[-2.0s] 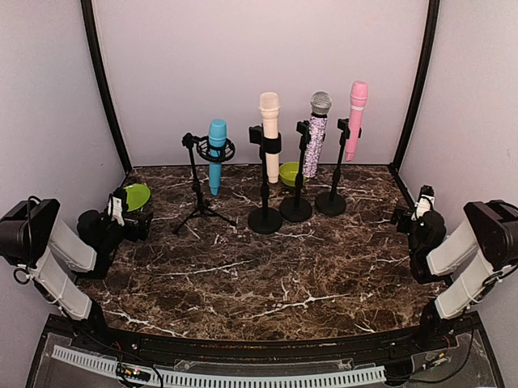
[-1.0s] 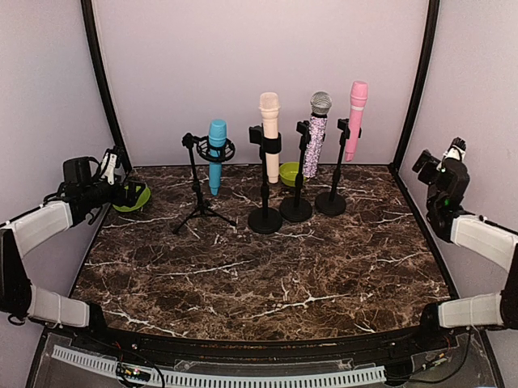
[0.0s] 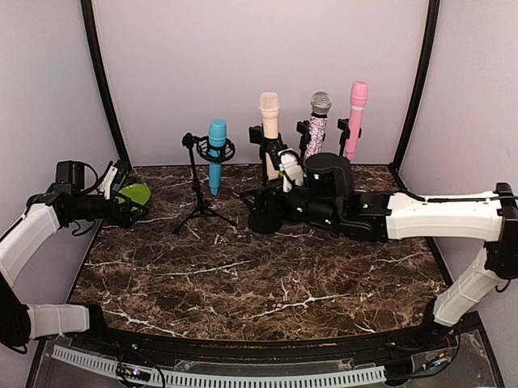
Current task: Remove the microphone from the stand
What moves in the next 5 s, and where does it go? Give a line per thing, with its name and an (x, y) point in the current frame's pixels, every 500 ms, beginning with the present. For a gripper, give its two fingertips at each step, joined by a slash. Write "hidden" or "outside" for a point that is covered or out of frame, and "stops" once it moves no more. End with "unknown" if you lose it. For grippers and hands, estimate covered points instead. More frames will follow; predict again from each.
blue microphone: (216, 154) (216, 154) (216, 154) (216, 154) (217, 154) (217, 154) (215, 155) (220, 165) (225, 174) (234, 181) (233, 179)
black tripod stand with shock mount: (204, 178) (204, 178) (204, 178) (204, 178) (204, 177) (205, 177) (206, 178) (211, 186) (213, 196) (219, 202) (220, 209)
robot's left gripper: (130, 201)/(147, 211) (130, 197)/(147, 209) (133, 192)/(148, 204) (131, 191)/(147, 203) (130, 189)/(146, 203) (130, 194)/(146, 208) (131, 197)/(146, 211) (136, 195)/(149, 209) (164, 172)/(171, 195) (200, 174)/(203, 193) (208, 179)/(209, 188)
robot's right gripper: (241, 194)/(269, 183) (202, 182)/(226, 176) (206, 154)/(220, 159) (211, 157)/(217, 167) (212, 159)/(216, 167) (209, 154)/(210, 158) (205, 156)/(206, 159) (208, 175)/(209, 177) (216, 186)/(216, 188) (226, 192)/(226, 195) (224, 188)/(225, 191)

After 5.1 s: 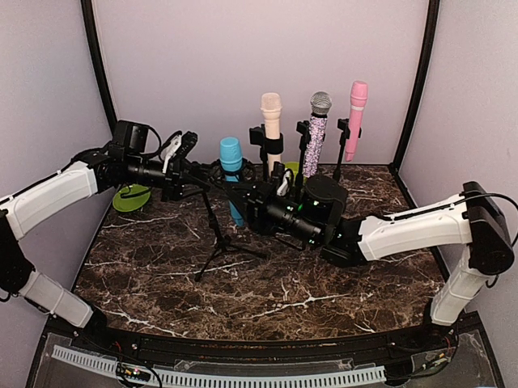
blue microphone: (233, 179) (221, 202) (220, 202) (219, 202) (218, 200) (226, 181) (270, 135) (345, 189) (361, 231) (362, 237) (362, 243)
black tripod stand with shock mount: (220, 209) (197, 227) (195, 227) (194, 228) (193, 228) (197, 227) (198, 231) (193, 237) stops
robot's left gripper: (208, 179)/(209, 188) (197, 190)/(198, 200) (188, 196)/(189, 206) (193, 188)/(196, 196) (198, 179)/(200, 187) (202, 178)/(205, 185) (192, 188)/(196, 198) (186, 195)/(195, 221) (188, 202)/(194, 225) (189, 205)/(194, 226) (189, 205)/(195, 232)
robot's right gripper: (224, 188)/(224, 190) (220, 207)/(225, 218) (248, 215)/(264, 220) (224, 181)/(247, 170) (211, 181)/(227, 172) (217, 160)/(232, 152) (273, 83)/(288, 81) (360, 167)/(374, 168) (359, 199)/(372, 201) (358, 218)/(370, 219) (352, 220)/(371, 221)

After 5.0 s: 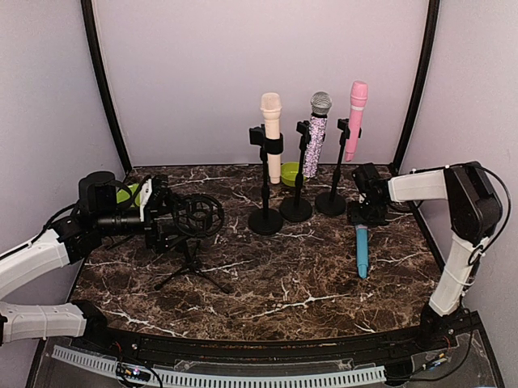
black tripod stand with shock mount: (192, 238) (191, 238) (191, 238) (191, 238) (195, 232) (203, 225) (213, 220) stops
robot's left gripper: (189, 205)/(195, 233) (178, 209)/(183, 231) (183, 217)/(183, 232) (185, 208)/(185, 221) (184, 206)/(184, 219) (185, 207)/(185, 220) (197, 197)/(197, 209) (203, 199)/(204, 206) (192, 195)/(196, 201) (202, 195)/(204, 206) (203, 195)/(205, 203)
robot's right gripper: (352, 219)/(372, 220) (338, 198)/(366, 199) (259, 250)/(284, 239) (202, 280)/(222, 267) (211, 287)/(228, 275) (233, 265)/(251, 255) (247, 246)/(266, 238) (248, 246)/(269, 241) (216, 247)/(233, 247) (206, 239)/(216, 247) (200, 230)/(206, 239)

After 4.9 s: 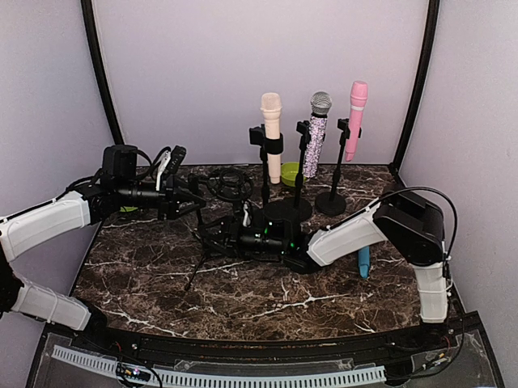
robot's right gripper: (200, 230)/(206, 239) (200, 227)/(205, 235) (202, 231)/(204, 234) (205, 230)/(208, 233) (207, 228)/(211, 229) (216, 238)/(226, 244) (207, 231)/(210, 242) (203, 232)/(204, 238) (204, 236)/(207, 239) (201, 237)/(212, 239) (204, 243)/(209, 253)

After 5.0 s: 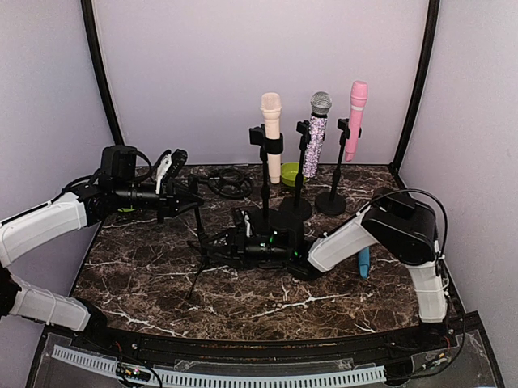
black tripod stand with shock mount: (214, 221) (213, 223) (213, 224) (214, 225) (224, 223) (227, 223) (229, 222) (231, 219) (236, 222) (254, 232) (261, 241)
robot's left gripper: (202, 198)/(203, 201) (202, 199)/(202, 202) (201, 201)/(202, 204) (197, 201)/(201, 223) (189, 234)/(190, 257) (200, 238)/(203, 254) (212, 232)/(213, 241) (212, 239)/(212, 241) (186, 236)/(187, 240) (178, 240)/(179, 244) (178, 224)/(179, 229)
robot's right gripper: (204, 243)/(209, 253) (197, 237)/(199, 243) (200, 240)/(202, 243) (199, 240)/(210, 245) (210, 242)/(215, 252) (214, 231)/(216, 242) (213, 232)/(215, 240) (215, 233)/(216, 238) (219, 230)/(222, 233) (230, 243)/(240, 256) (237, 248)/(245, 264)

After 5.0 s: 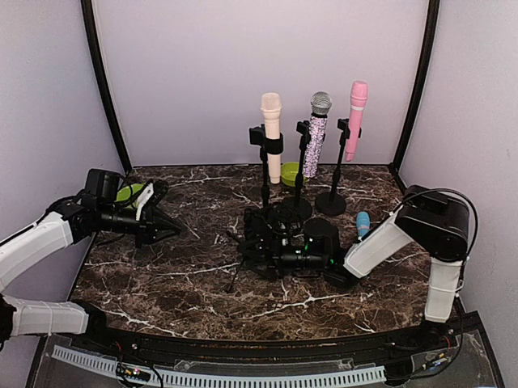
black tripod stand with shock mount: (261, 242) (261, 234) (261, 240) (264, 235) (265, 231) (258, 228) (256, 227) (243, 220) (200, 193) (193, 175) (192, 169)
robot's left gripper: (178, 225)/(179, 230) (183, 205)/(185, 212) (206, 195)/(207, 205) (244, 214)/(244, 231) (251, 218)/(254, 234) (249, 225)/(251, 241) (255, 226)/(256, 236) (250, 223)/(251, 234) (201, 188)/(204, 197) (193, 171)/(197, 178) (184, 160)/(196, 175)
robot's right gripper: (238, 249)/(245, 264) (247, 258)/(261, 273) (269, 293)/(294, 298) (300, 315)/(327, 315) (303, 286)/(328, 289) (306, 279)/(329, 283) (306, 277)/(328, 281) (309, 276)/(329, 280) (301, 279)/(322, 282) (298, 273)/(318, 277) (297, 266)/(318, 270)

